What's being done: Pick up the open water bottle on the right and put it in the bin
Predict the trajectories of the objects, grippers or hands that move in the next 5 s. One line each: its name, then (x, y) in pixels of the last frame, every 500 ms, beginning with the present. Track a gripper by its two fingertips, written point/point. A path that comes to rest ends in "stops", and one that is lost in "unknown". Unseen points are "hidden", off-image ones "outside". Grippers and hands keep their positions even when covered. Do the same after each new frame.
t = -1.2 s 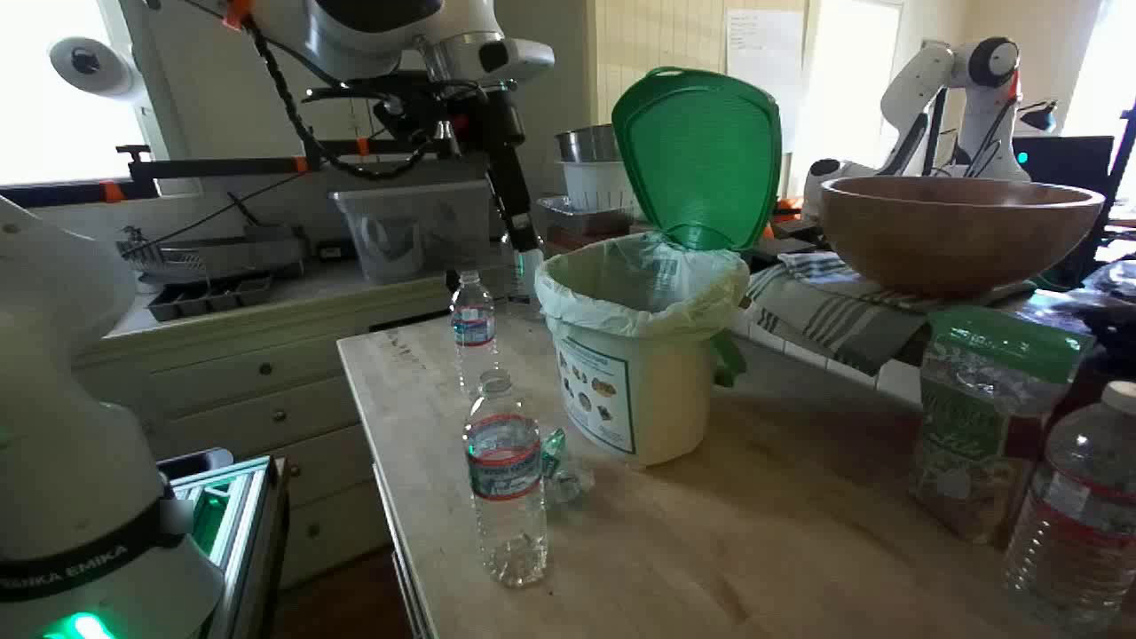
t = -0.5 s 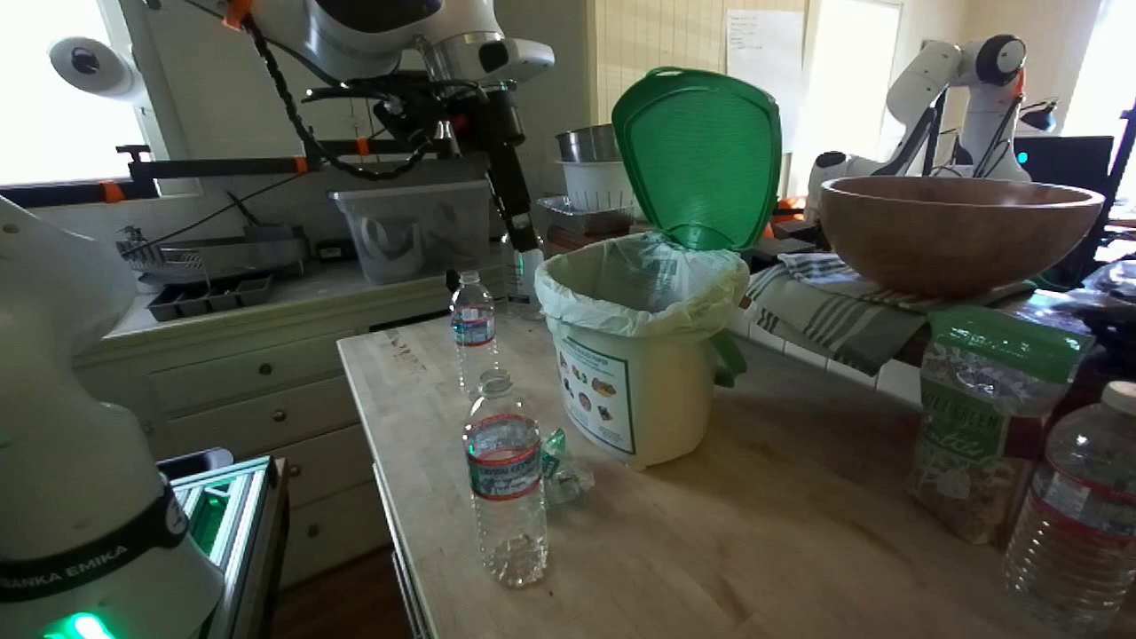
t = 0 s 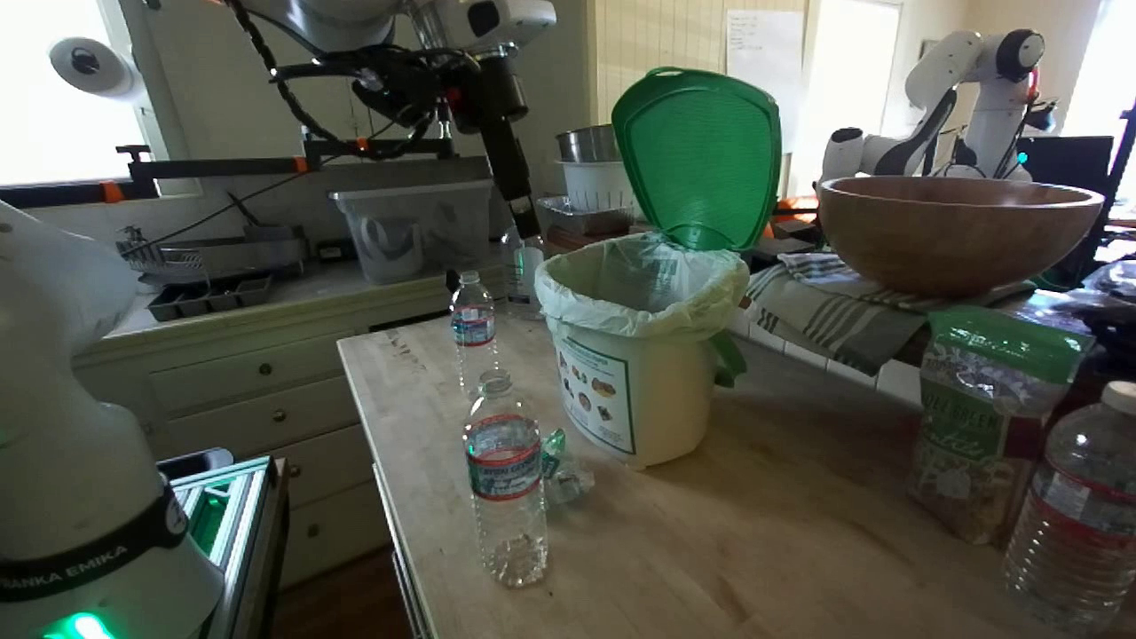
gripper: (533, 236)/(532, 231) (518, 258)/(526, 242) (489, 312)/(507, 280) (460, 353)/(493, 308) (447, 382)/(487, 330) (473, 387)/(506, 335) (476, 412)/(506, 358) (489, 415)/(501, 389) (483, 420)/(505, 377) (486, 419)/(505, 381) (497, 411)/(506, 391)

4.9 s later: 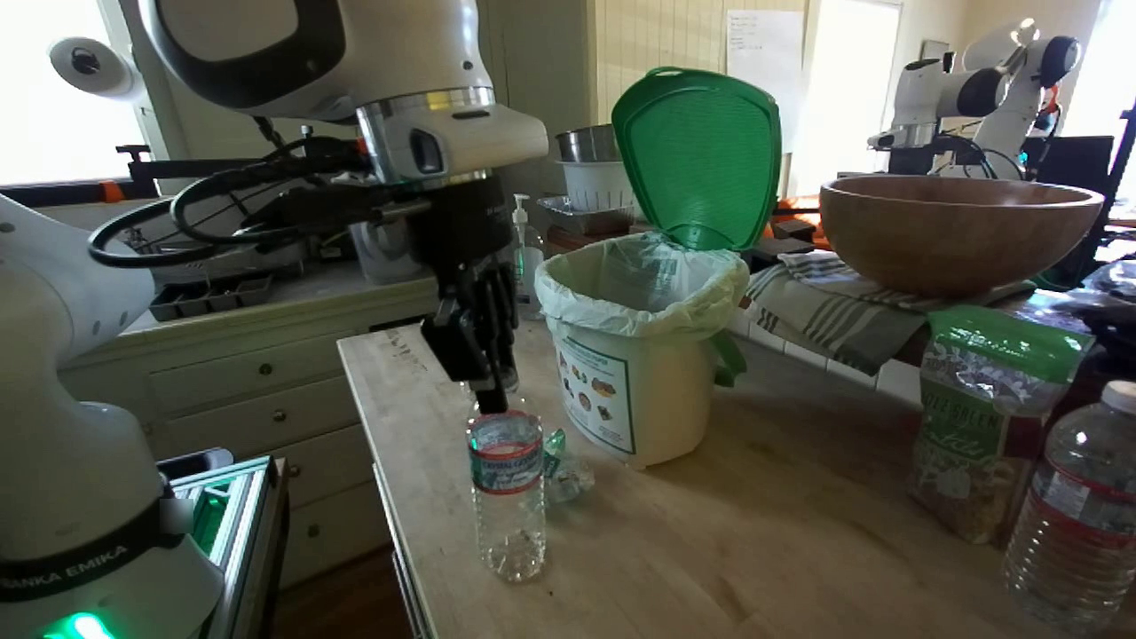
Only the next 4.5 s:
open clear plastic water bottle: (508, 476) (514, 458) (517, 415) (534, 321) (564, 208) (601, 175) (613, 199) (622, 230) (635, 350) (634, 353)
gripper: (496, 412)/(506, 391) (500, 405)/(508, 386) (502, 337)/(508, 325) (496, 222)/(501, 220) (523, 124)/(522, 130) (562, 104)/(555, 110) (586, 133)/(576, 134) (599, 158)/(589, 157) (610, 164)/(586, 160) (608, 159)/(580, 155)

